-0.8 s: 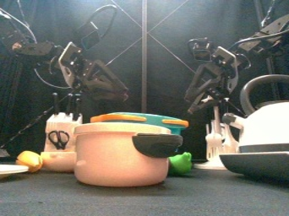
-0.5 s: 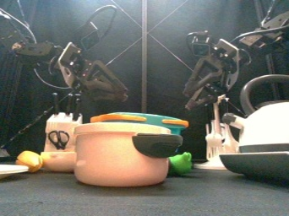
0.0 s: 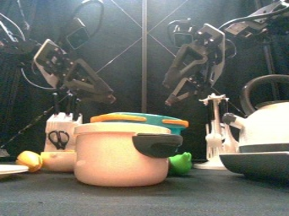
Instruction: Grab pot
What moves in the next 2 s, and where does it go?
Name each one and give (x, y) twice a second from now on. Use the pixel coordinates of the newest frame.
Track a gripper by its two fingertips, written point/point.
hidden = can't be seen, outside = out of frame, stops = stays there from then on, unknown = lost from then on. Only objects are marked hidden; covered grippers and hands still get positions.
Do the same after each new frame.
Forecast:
pink pot with dark handle: (124, 154) (124, 154) (126, 153) (129, 152) (131, 152)
left gripper: (114, 100)/(111, 103) (91, 103)/(88, 107) (84, 103)/(80, 107) (81, 102)/(78, 106) (79, 102)/(76, 106)
right gripper: (165, 86)/(168, 104) (144, 106)/(151, 124) (141, 120)/(148, 132) (143, 132)/(149, 138) (144, 140)/(150, 142)

